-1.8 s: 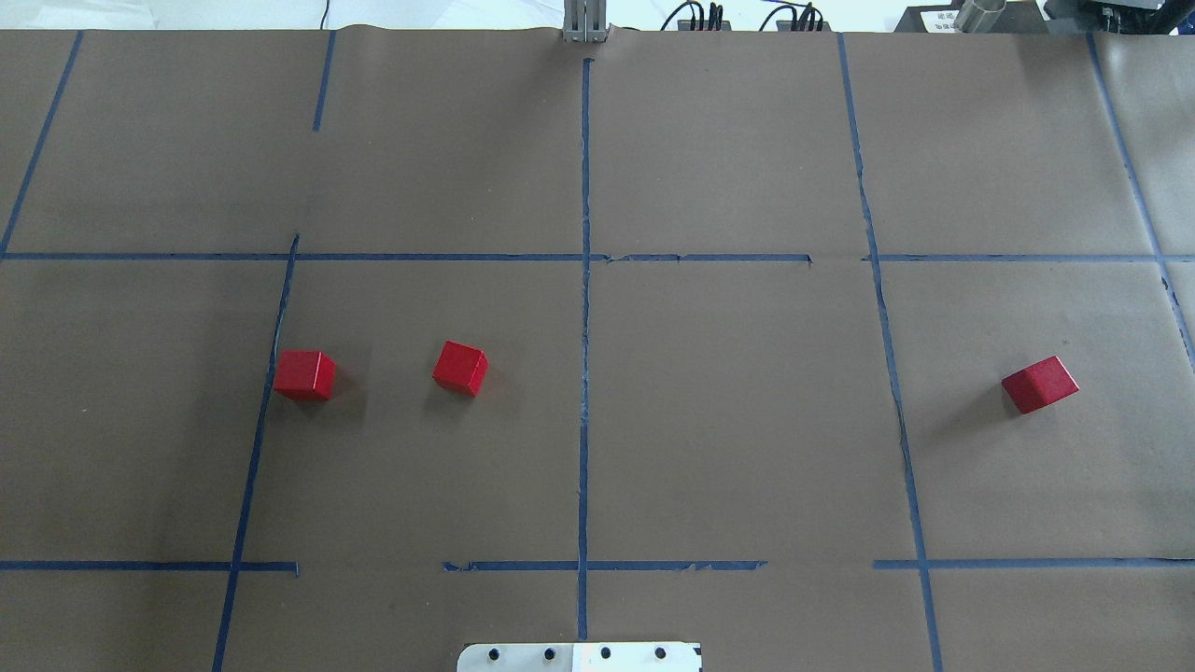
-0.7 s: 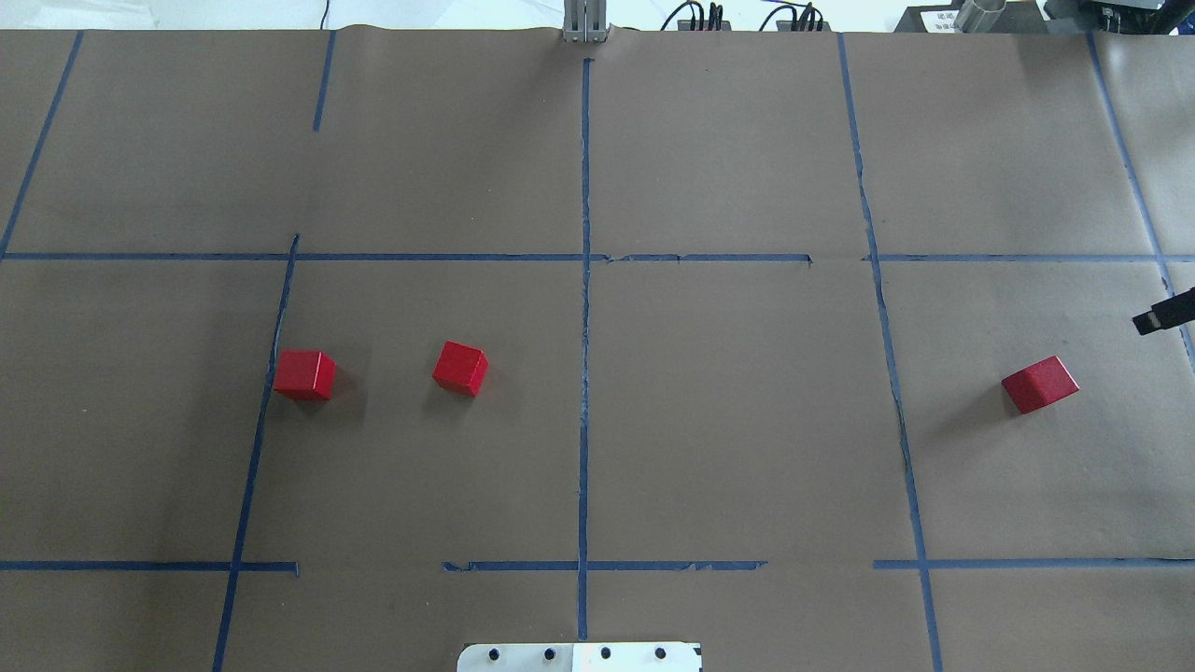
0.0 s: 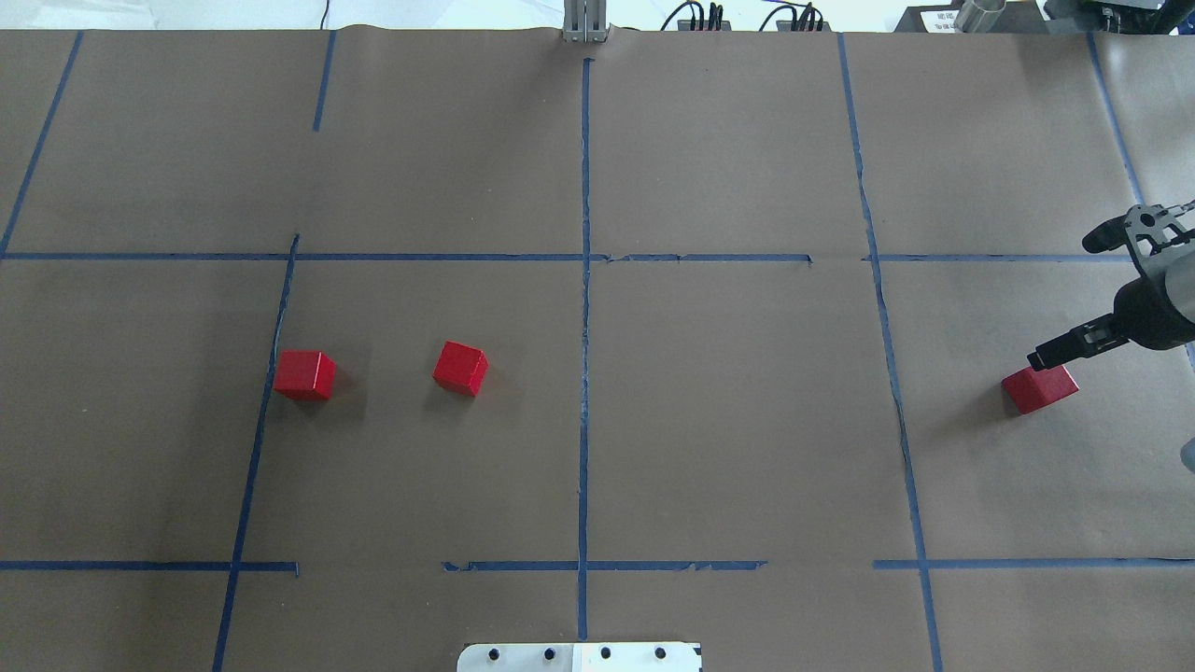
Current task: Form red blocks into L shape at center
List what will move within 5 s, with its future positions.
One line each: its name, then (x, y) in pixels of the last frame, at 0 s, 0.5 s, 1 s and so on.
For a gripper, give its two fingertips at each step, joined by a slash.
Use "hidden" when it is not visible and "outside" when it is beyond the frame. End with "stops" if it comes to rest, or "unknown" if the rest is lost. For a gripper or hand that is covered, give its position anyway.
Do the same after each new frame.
red cube: (1040, 385) (1040, 385) (1038, 383) (1027, 376) (875, 326) (683, 325) (602, 352) (577, 367) (580, 373) (581, 379) (581, 383)
robot's right gripper: (1030, 363)/(1088, 342) (1015, 392)/(1070, 369) (1008, 405)/(1055, 384) (994, 392)/(1027, 379) (846, 343)/(883, 335) (658, 339)/(698, 338) (562, 369)/(602, 371) (556, 381)/(596, 383) (562, 385)/(602, 386) (561, 389)/(601, 390) (556, 393)/(604, 393)

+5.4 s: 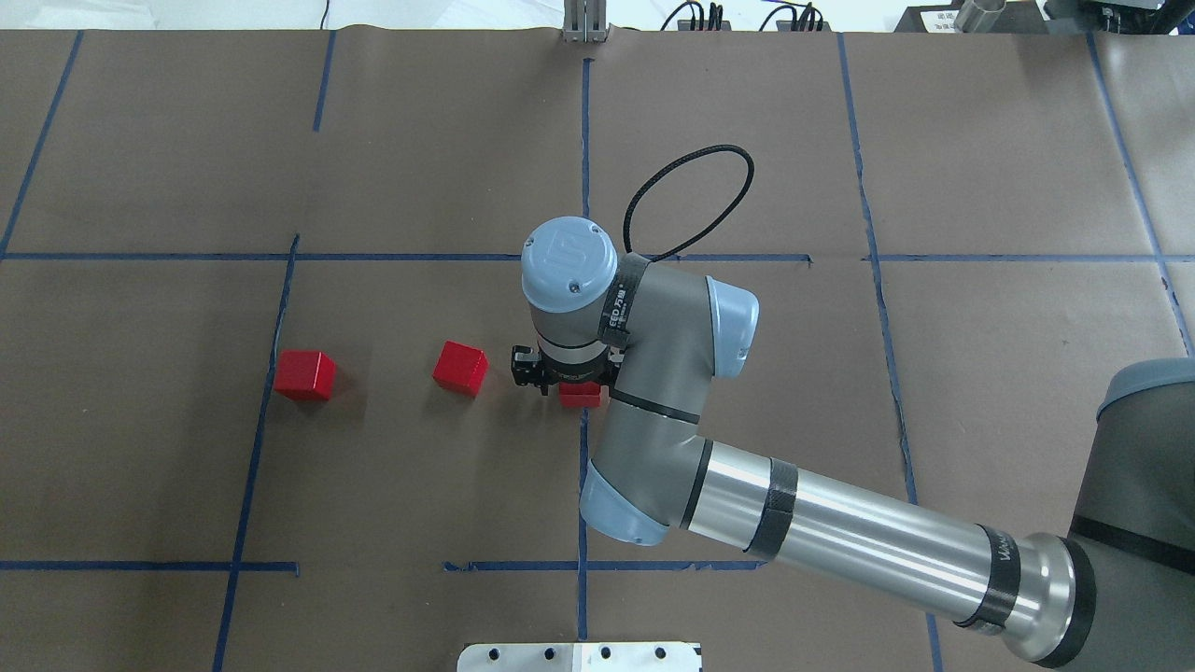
robot's left gripper: outside outside outside outside outside (98, 233)/(162, 256) (331, 321)/(400, 337) (417, 352)/(487, 361) (425, 355)/(494, 363) (438, 352)/(503, 361) (451, 355)/(498, 361)
robot's right gripper: (547, 389)/(606, 390) (556, 310)/(629, 313) (732, 204)/(803, 204) (997, 188)/(1061, 172) outside outside stops

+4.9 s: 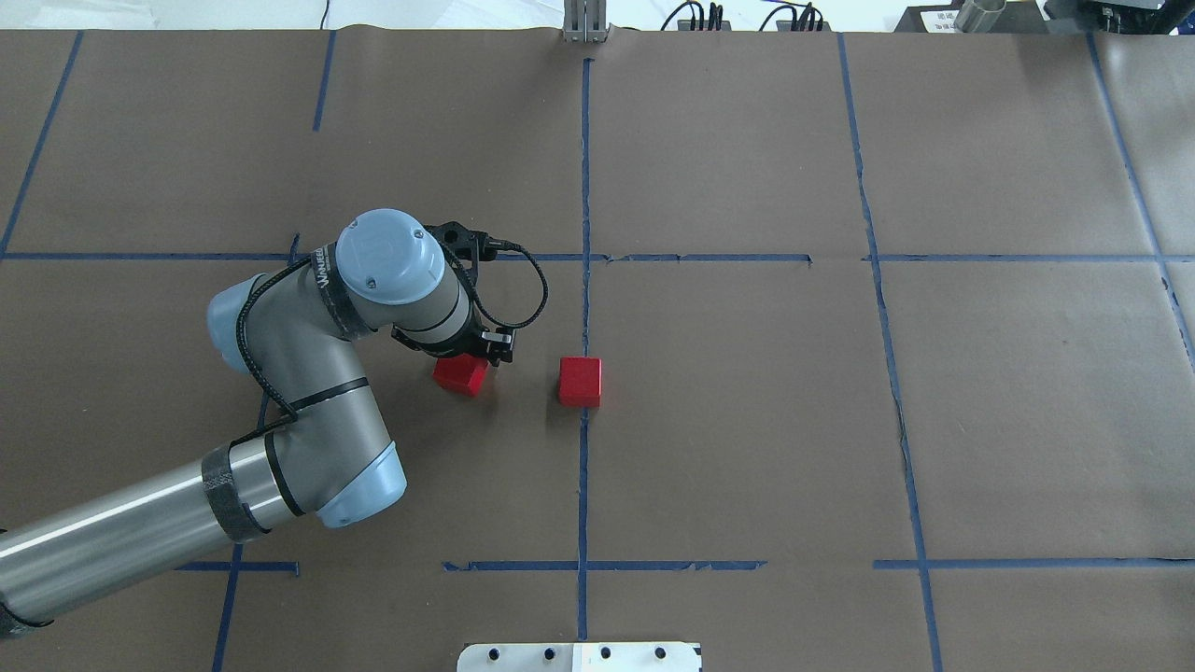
red cube: (459, 368) (494, 344) (529, 320) (560, 310) (584, 328) (591, 338) (587, 341) stops
robot's left gripper: (448, 354)/(500, 361) (460, 350)/(500, 354) (494, 314)/(535, 313) (550, 297)/(589, 292) (571, 323)/(610, 315) (572, 332)/(611, 325) (571, 333)/(610, 325) stops

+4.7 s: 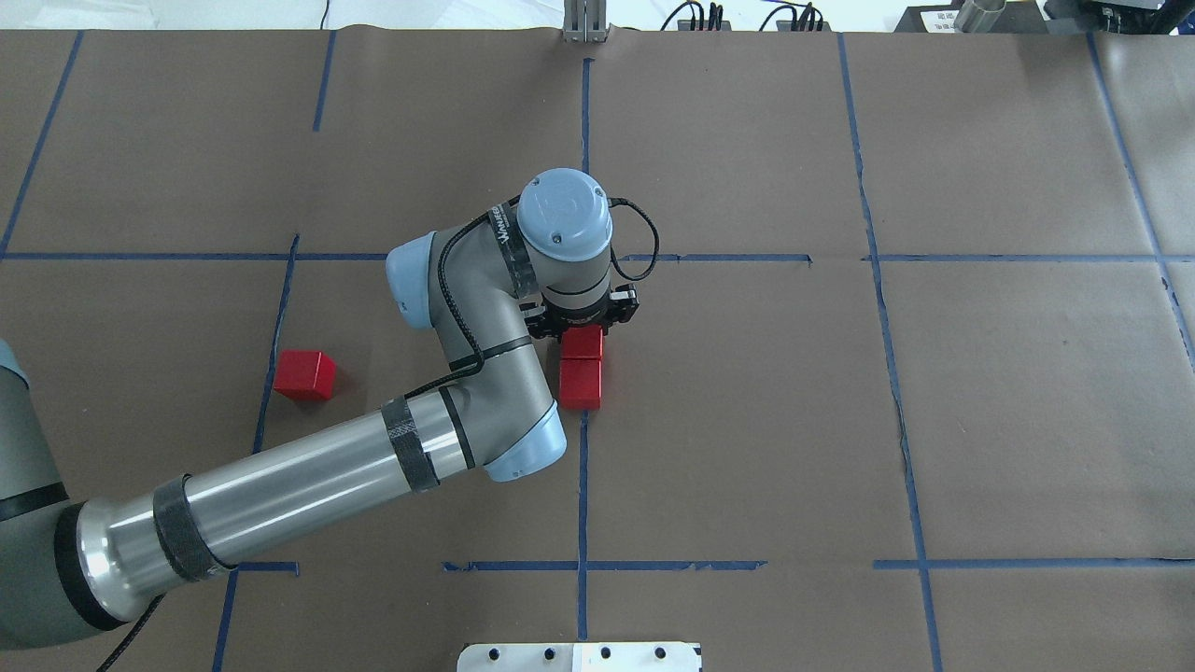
robot's left gripper: (565, 339)/(603, 331) (564, 339)/(603, 331) (565, 339)/(603, 331) (565, 339)/(603, 331) (563, 339)/(602, 332) (563, 339)/(601, 332) (561, 340)/(602, 332) (558, 324)/(619, 314) (469, 287)/(542, 281) (316, 294)/(393, 292) (260, 317)/(333, 321)

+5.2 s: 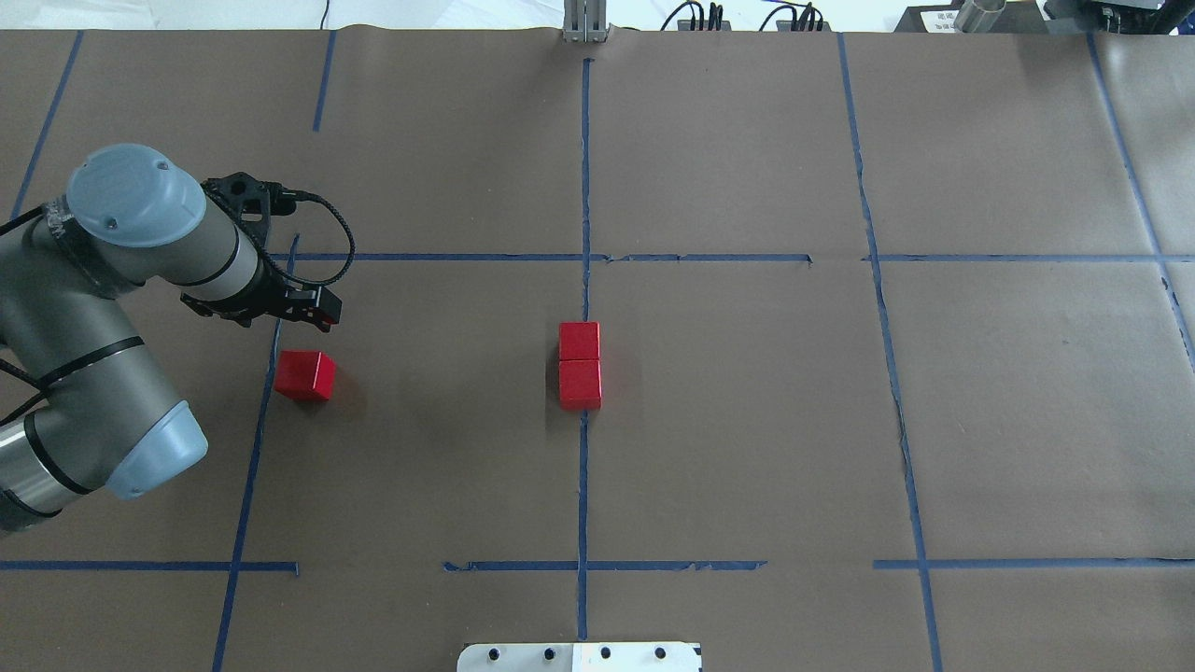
red cube: (304, 373) (304, 373) (304, 373) (304, 373) (313, 365) (342, 337) (403, 333) (481, 342) (525, 344) (543, 345) (543, 347)
robot's left gripper: (256, 322)/(328, 327) (264, 330)/(335, 335) (268, 346)/(337, 352) (275, 360)/(343, 366) (295, 374)/(341, 376) (320, 355)/(360, 340) (382, 338)/(401, 300) (477, 365)/(483, 327) (528, 368)/(531, 331) stops

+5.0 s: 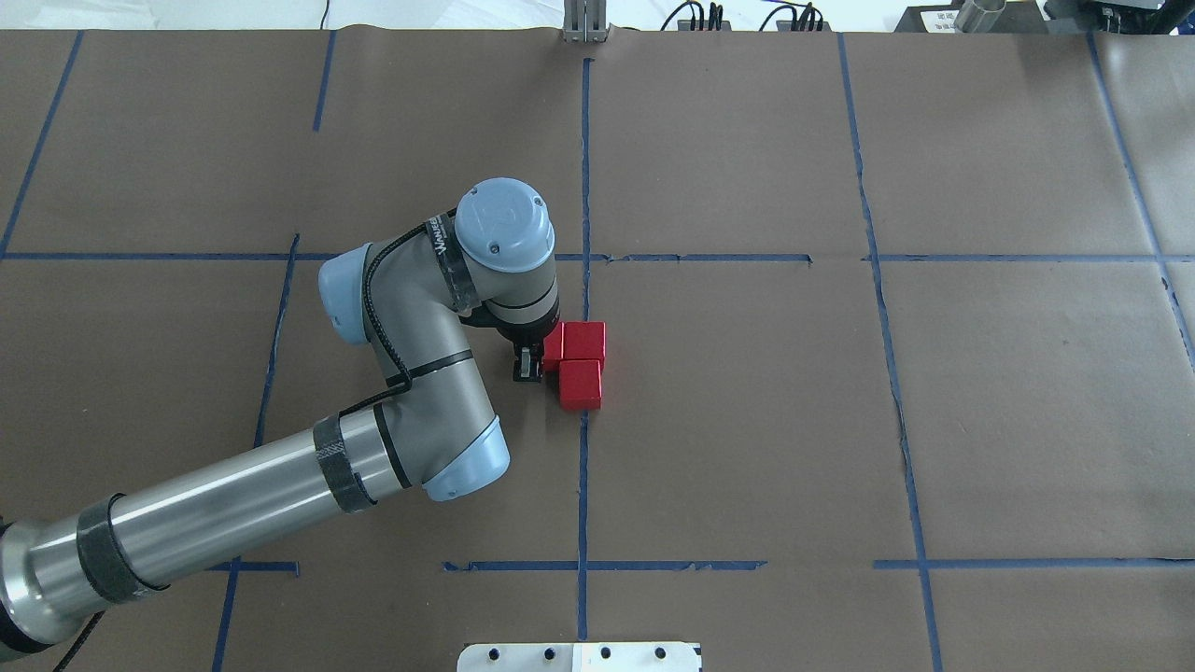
robot's left gripper: (536, 372)/(538, 334) (538, 372)/(539, 334) (536, 378)/(541, 326) (526, 379)/(537, 314) (429, 375)/(468, 310) (237, 328)/(313, 293) outside/(56, 261) outside outside outside outside

